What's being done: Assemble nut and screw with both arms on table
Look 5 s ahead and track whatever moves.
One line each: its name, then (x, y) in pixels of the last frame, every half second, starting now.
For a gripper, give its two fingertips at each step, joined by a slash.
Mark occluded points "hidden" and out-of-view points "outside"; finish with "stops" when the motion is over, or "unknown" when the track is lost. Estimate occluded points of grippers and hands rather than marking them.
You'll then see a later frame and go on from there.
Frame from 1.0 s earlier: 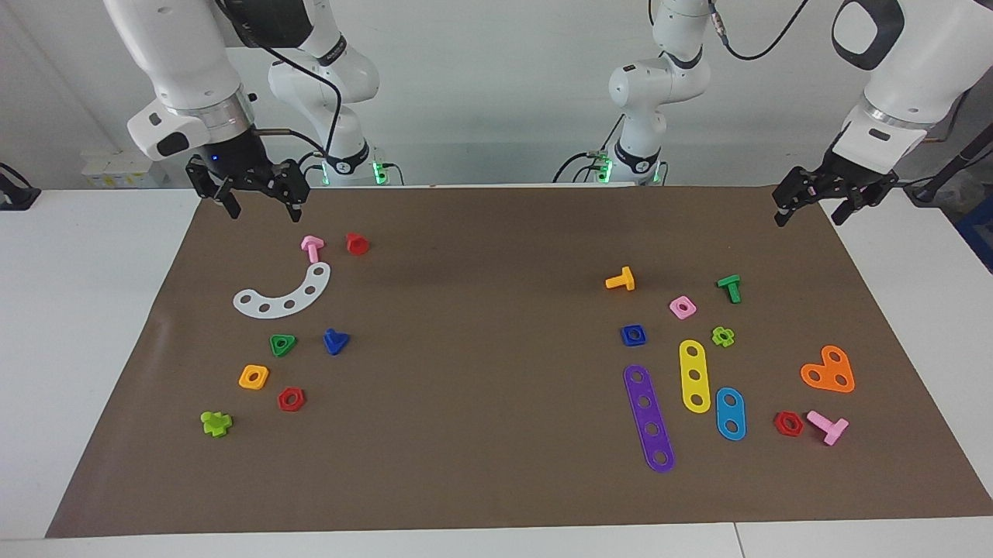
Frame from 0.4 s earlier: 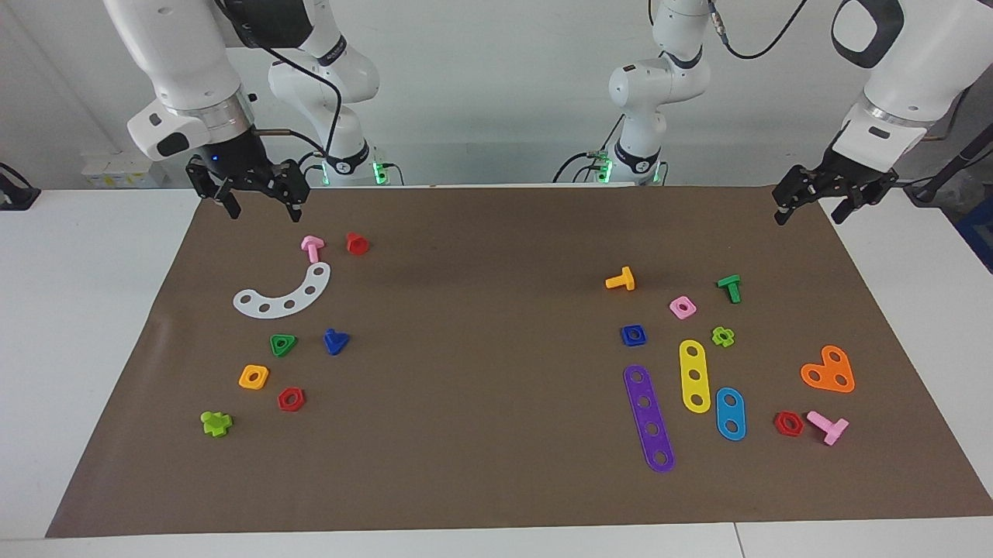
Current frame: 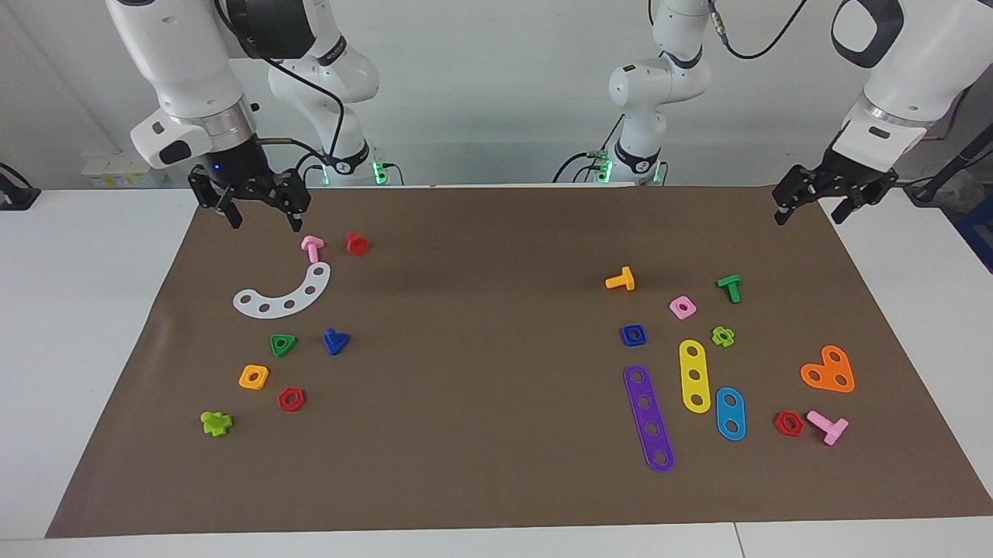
blue screw with triangular head: (335, 341) (335, 341) (335, 341) (335, 341) (335, 341) (337, 341) (365, 337) (447, 321) (484, 317) (497, 319) (498, 321)
blue square nut: (633, 335) (633, 335) (633, 335) (633, 335) (633, 335) (633, 335) (634, 335) (644, 331) (631, 323) (616, 315) (573, 309)
robot's left gripper: (784, 220)/(837, 218) (757, 232)/(808, 230) (697, 270)/(743, 266) (631, 315)/(669, 308) (616, 337)/(649, 331) (619, 338)/(651, 333) (625, 337)/(645, 334) (634, 332)/(655, 329) (623, 325)/(644, 321) (609, 318)/(630, 313) (569, 316)/(588, 309)
robot's right gripper: (239, 224)/(295, 228) (261, 264)/(310, 266) (286, 307)/(328, 309) (312, 334)/(347, 335) (317, 336)/(346, 336) (327, 337)/(338, 337) (351, 333)/(359, 333) (441, 314)/(449, 315) (484, 307)/(493, 308) (490, 311)/(502, 313) (447, 309)/(490, 318)

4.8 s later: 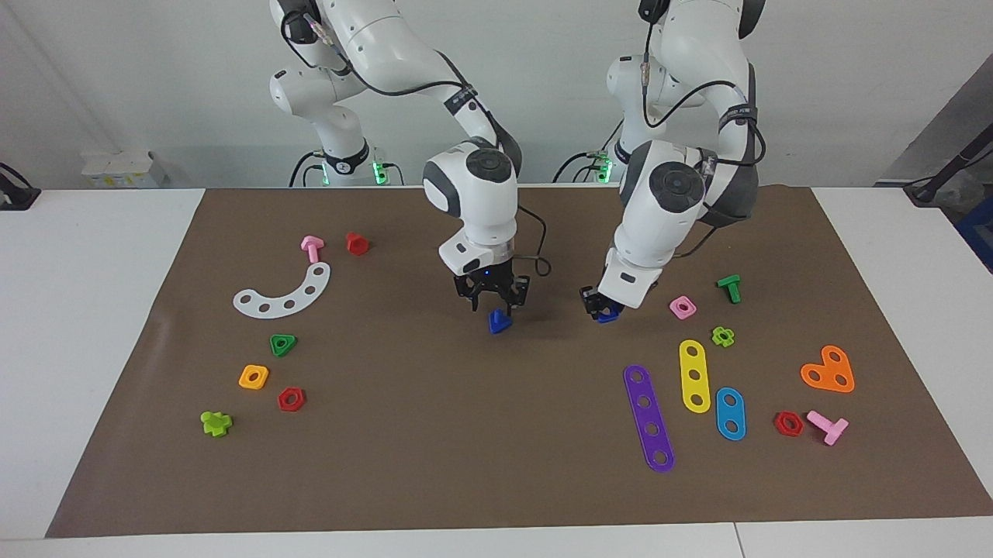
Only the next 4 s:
blue square nut: (605, 312) (537, 305) (503, 308) stops
robot's left gripper: (595, 315)/(615, 310) (523, 309)/(542, 302) (490, 314)/(509, 308) (488, 313)/(506, 307) (489, 317)/(512, 310) (511, 324)/(550, 311) (648, 299)/(691, 289) (747, 260)/(796, 255) (767, 230)/(818, 226)
robot's right gripper: (477, 310)/(507, 315) (390, 309)/(435, 319) (288, 286)/(337, 293) (242, 251)/(296, 257) (232, 234)/(289, 236) (238, 227)/(295, 228) stops

